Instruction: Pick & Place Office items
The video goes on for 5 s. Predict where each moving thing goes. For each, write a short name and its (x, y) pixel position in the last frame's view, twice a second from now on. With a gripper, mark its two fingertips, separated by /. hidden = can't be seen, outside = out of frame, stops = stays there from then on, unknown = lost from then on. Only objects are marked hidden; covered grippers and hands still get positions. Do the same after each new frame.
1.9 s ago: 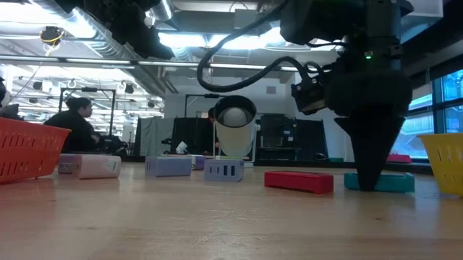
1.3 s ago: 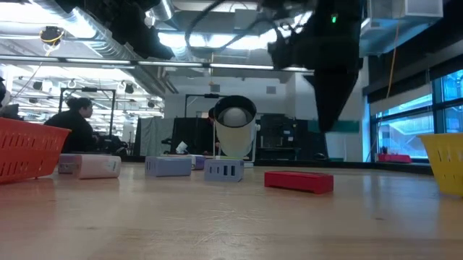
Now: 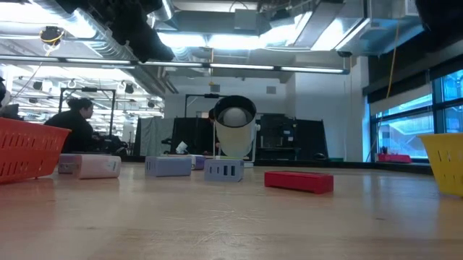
lavender multiport charger: (168, 166) (168, 166) (168, 166) (168, 166) (168, 166) (168, 166) (168, 166) (170, 166) (178, 164) (174, 138) (127, 98)
robot's left gripper: (171, 60)/(165, 51) (184, 75)/(177, 67) (186, 74)/(178, 65) (171, 84)/(163, 72) (187, 95)/(186, 87) (170, 133)/(176, 128) (166, 155)/(171, 148) (166, 168)/(172, 163) (171, 173)/(175, 174) (169, 158)/(170, 154) (143, 88)/(139, 76)
robot's right gripper: outside outside outside (362, 51)/(374, 62) outside/(350, 3) outside/(351, 2) outside/(351, 3) outside/(351, 3) stops

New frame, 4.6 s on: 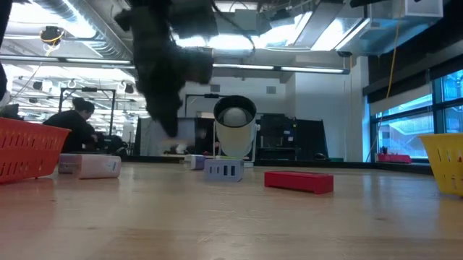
lavender multiport charger: (172, 131) (115, 90) (59, 48) (31, 59) (20, 89) (10, 106) (1, 116) hidden hidden hidden hidden
robot's left gripper: (173, 143)/(173, 137) (123, 85)/(119, 73) (66, 66)/(51, 48) (38, 72)/(15, 57) (18, 98)/outside outside outside (4, 129)/outside (136, 93)/(135, 100) (176, 113)/(184, 108) (183, 111)/(190, 103)

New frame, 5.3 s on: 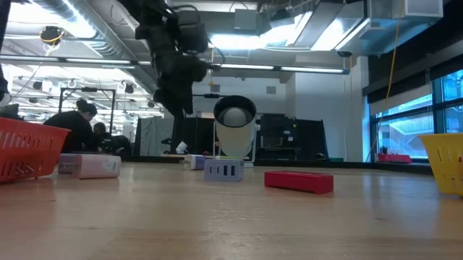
purple and white plug charger: (195, 162) (195, 162) (195, 162) (195, 162) (195, 162) (195, 162) (193, 151) (187, 123) (125, 105) (63, 87) (1, 69)
robot's left gripper: (182, 121)/(190, 114) (188, 144)/(196, 139) (189, 158)/(198, 156) (193, 158)/(202, 157) (192, 168)/(200, 167) (195, 167)/(200, 167) (192, 168)/(196, 167) (187, 130)/(190, 127) (154, 65)/(156, 59) (82, 71)/(78, 65) outside

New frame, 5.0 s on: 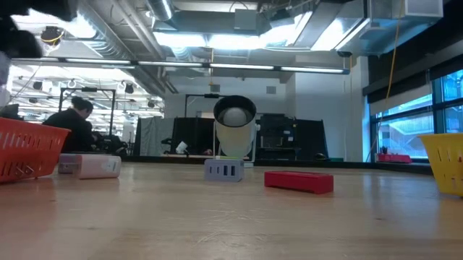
pinkish white charger: (98, 167) (98, 167) (98, 167) (98, 167) (98, 167) (98, 167) (98, 167) (98, 167) (98, 167) (98, 167) (124, 130)
robot's left gripper: outside outside outside outside (100, 106)/(98, 105) (113, 119)/(123, 112) (91, 149)/(93, 150) (99, 157)/(102, 158) (92, 174)/(92, 178) (91, 177)/(88, 180) (106, 162)/(103, 162)
robot's right gripper: outside/(339, 0) outside outside outside outside outside outside outside outside stops

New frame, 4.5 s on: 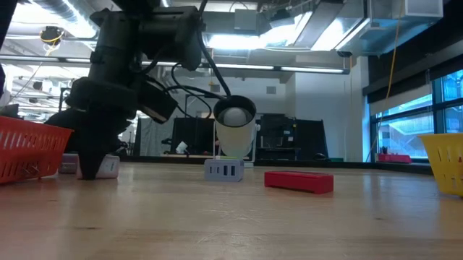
pinkish white charger: (98, 167) (124, 130) (150, 93) (122, 42) (24, 35) hidden hidden hidden hidden hidden hidden
robot's left gripper: (91, 177)/(88, 180) (106, 162)/(103, 162) (140, 115)/(138, 111) (151, 18)/(156, 3) (28, 41)/(13, 21) outside outside outside outside (89, 44)/(65, 18) outside
robot's right gripper: outside outside outside outside outside outside outside outside outside outside outside/(309, 8)

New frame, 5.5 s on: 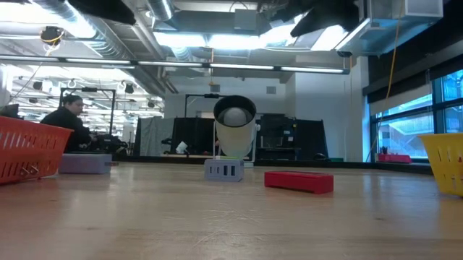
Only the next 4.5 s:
red USB hub: (299, 182) (299, 182) (299, 182) (299, 182) (299, 182) (298, 182) (296, 181) (291, 174) (285, 156) (285, 144)
robot's left gripper: (135, 22)/(134, 16) (136, 30)/(138, 25) (136, 32)/(137, 27) (136, 33)/(136, 27) (135, 34)/(135, 28) (135, 34)/(134, 27) (136, 31)/(134, 22) stops
robot's right gripper: (283, 20)/(292, 34) (275, 97)/(285, 106) (272, 117)/(283, 127) (290, 143)/(303, 154) (287, 185)/(300, 188) (286, 190)/(299, 189) (289, 190)/(297, 189) (289, 189)/(296, 188) (274, 159)/(281, 160) (279, 129)/(286, 128)

